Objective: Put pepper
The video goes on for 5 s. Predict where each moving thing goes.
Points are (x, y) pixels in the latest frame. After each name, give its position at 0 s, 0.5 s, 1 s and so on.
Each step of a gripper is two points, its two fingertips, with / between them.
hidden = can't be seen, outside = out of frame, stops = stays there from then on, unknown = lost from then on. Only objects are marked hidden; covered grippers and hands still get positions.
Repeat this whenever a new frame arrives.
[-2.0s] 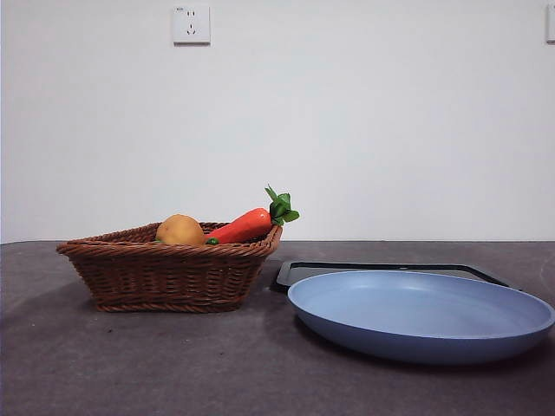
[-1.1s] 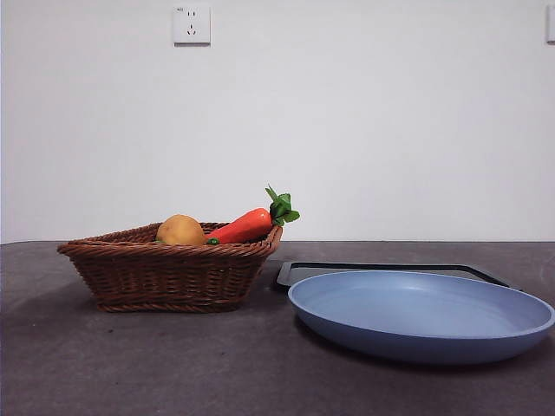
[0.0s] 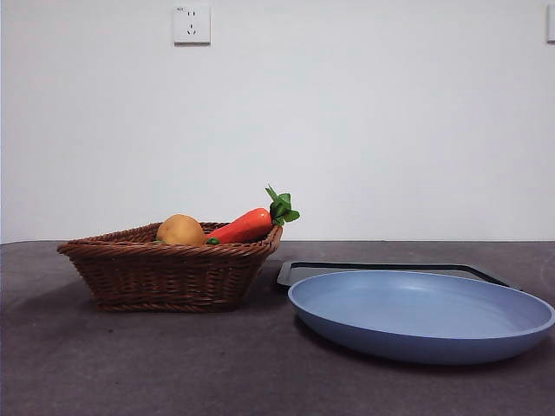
blue plate: (421, 315) (421, 315) (421, 315) (422, 315) (428, 273) (441, 131) (442, 111) (436, 103) (436, 102) (436, 103) (430, 142)
green pepper: (175, 253) (175, 253) (175, 253) (175, 253) (175, 253) (175, 253) (175, 253) (174, 253) (167, 248) (164, 224) (183, 95)
brown wicker basket: (170, 269) (170, 269) (170, 269) (170, 269) (170, 269) (170, 269) (170, 269) (170, 269) (174, 269) (185, 270) (185, 270)
yellow-brown potato: (180, 235) (180, 235) (180, 235) (180, 235) (180, 235) (180, 235) (180, 235) (182, 234) (195, 231) (217, 228) (187, 237)
left gripper: outside outside outside outside outside (113, 159)/(160, 133) (146, 223)/(194, 214) (147, 259)/(194, 253) (147, 258)/(188, 254) (161, 231)/(193, 233) (183, 103)/(221, 107)
right gripper: outside (521, 158)/(553, 169) (501, 284)/(544, 297) (509, 310)/(529, 313) (517, 262)/(530, 270) (537, 117)/(550, 128) (540, 100)/(553, 111) (531, 94)/(544, 106) (531, 94)/(544, 106) (531, 94)/(544, 106) (523, 132)/(535, 142)

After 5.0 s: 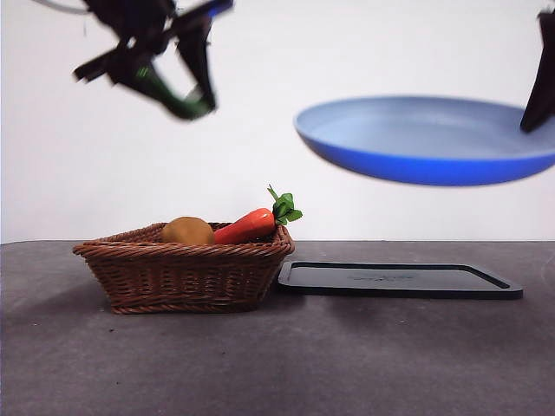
blue plate: (431, 140) (410, 177) (410, 178) (415, 190) (431, 242) (418, 229) (407, 252) (406, 265) stops
green pepper: (176, 96) (353, 80) (392, 163) (482, 177) (497, 244) (425, 221) (408, 247) (407, 263) stops
left gripper: (175, 104)/(213, 108) (359, 80)/(400, 72) (379, 168)/(422, 151) (353, 89)/(397, 66) (243, 10)/(284, 0) (198, 2)/(240, 0) (195, 4)/(237, 0) (195, 4)/(237, 0) (195, 4)/(237, 0) outside outside
right gripper: (524, 130)/(536, 140) (499, 174)/(509, 182) (499, 175)/(509, 183) (509, 186)/(519, 194) (532, 231)/(541, 238) (501, 220)/(509, 226) (480, 247)/(488, 254) (486, 214)/(504, 225) (503, 107)/(539, 122) outside outside

